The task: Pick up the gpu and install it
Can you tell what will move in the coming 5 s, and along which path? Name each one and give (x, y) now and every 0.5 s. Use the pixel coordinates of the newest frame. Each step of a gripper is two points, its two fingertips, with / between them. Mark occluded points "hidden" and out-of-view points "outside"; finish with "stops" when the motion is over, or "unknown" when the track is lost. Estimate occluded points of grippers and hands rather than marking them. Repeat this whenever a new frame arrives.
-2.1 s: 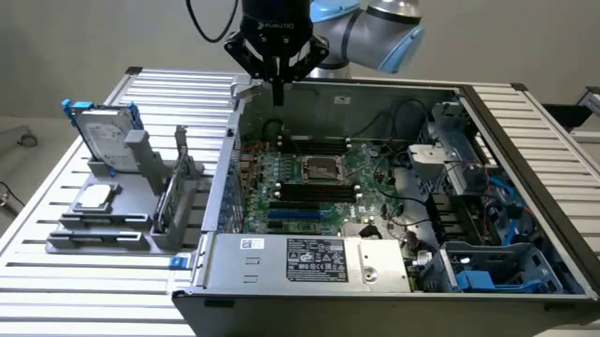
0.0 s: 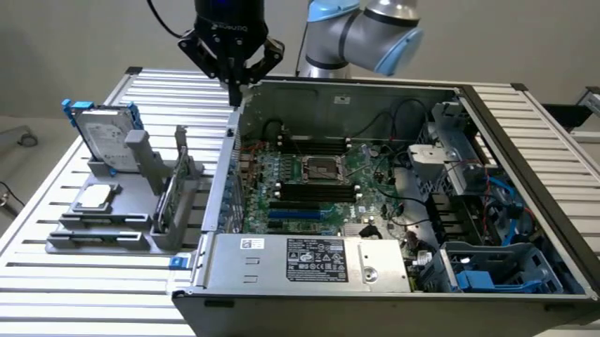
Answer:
gripper: (236, 102)/(236, 102) (221, 107)/(221, 107) (212, 111)/(212, 111) (208, 112)/(208, 112) (206, 114)/(206, 114) (198, 117)/(198, 117) (188, 120)/(187, 120) (175, 122)/(174, 122) (165, 126)/(164, 126) stops

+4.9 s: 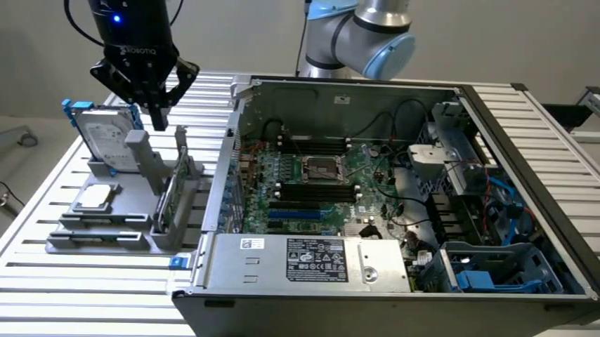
gripper: (162, 128)/(162, 128) (162, 128)/(162, 128) (164, 128)/(160, 128) (171, 129)/(153, 128) (175, 133)/(152, 133) (177, 138)/(154, 137) (177, 142)/(155, 142) (176, 147)/(154, 146) (174, 151)/(153, 150) (174, 155)/(152, 155) (175, 160)/(154, 160)

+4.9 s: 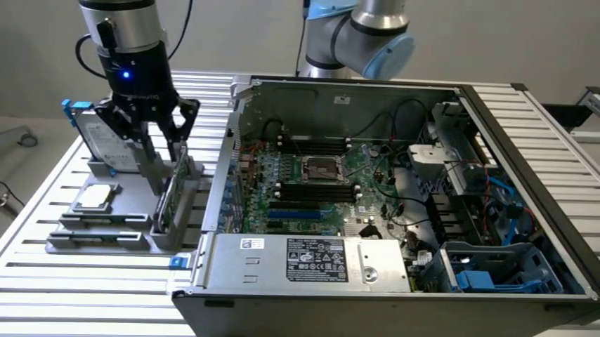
gripper: (175, 159)/(153, 159) (175, 164)/(154, 165) (177, 170)/(156, 171) (178, 175)/(158, 175) (180, 178)/(159, 179) (181, 180)/(161, 180) (181, 181)/(162, 182) stops

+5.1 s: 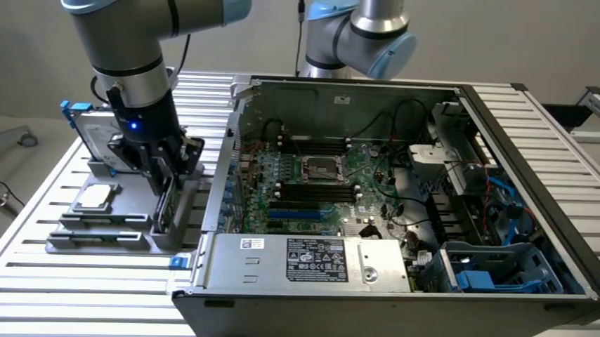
green graphics card: (172, 188) (172, 188) (172, 188) (171, 188) (171, 186) (171, 185) (170, 183) (169, 180) (166, 170) (163, 160) (161, 151)
gripper: (181, 186)/(162, 184) (182, 186)/(162, 185) (180, 186)/(164, 185) (177, 186)/(167, 185) (177, 186)/(167, 185) (177, 186)/(167, 185) (177, 184)/(167, 183) (175, 177)/(165, 177) (173, 167)/(162, 167) (169, 155)/(158, 155) (166, 144)/(154, 144)

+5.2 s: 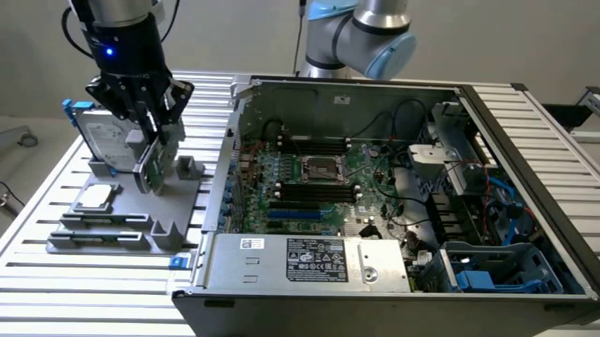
green graphics card: (159, 147) (156, 137) (156, 133) (159, 129) (162, 125) (172, 117) (181, 110) (191, 102) (201, 94) (218, 92) (234, 93)
gripper: (165, 141)/(153, 140) (161, 131)/(150, 130) (162, 126)/(150, 126) (165, 124)/(153, 124) (167, 119)/(155, 119) (168, 109)/(156, 110) (179, 101)/(166, 101) (193, 92)/(181, 93) (206, 82)/(194, 83) (224, 80)/(211, 80) (241, 80)/(228, 80)

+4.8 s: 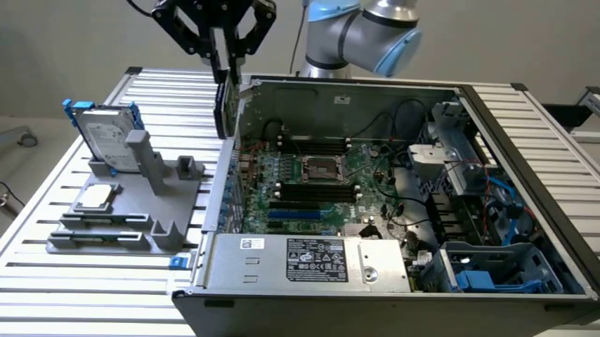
green graphics card: (228, 92) (243, 95) (255, 100) (265, 105) (277, 112) (288, 119) (300, 126) (309, 132) (315, 136) stops
gripper: (234, 80)/(221, 80) (251, 81)/(238, 81) (263, 86)/(250, 86) (272, 92)/(259, 93) (282, 99)/(269, 99) (293, 106)/(281, 106) (303, 112)/(291, 113) (313, 119)/(301, 119) (318, 122)/(306, 122) stops

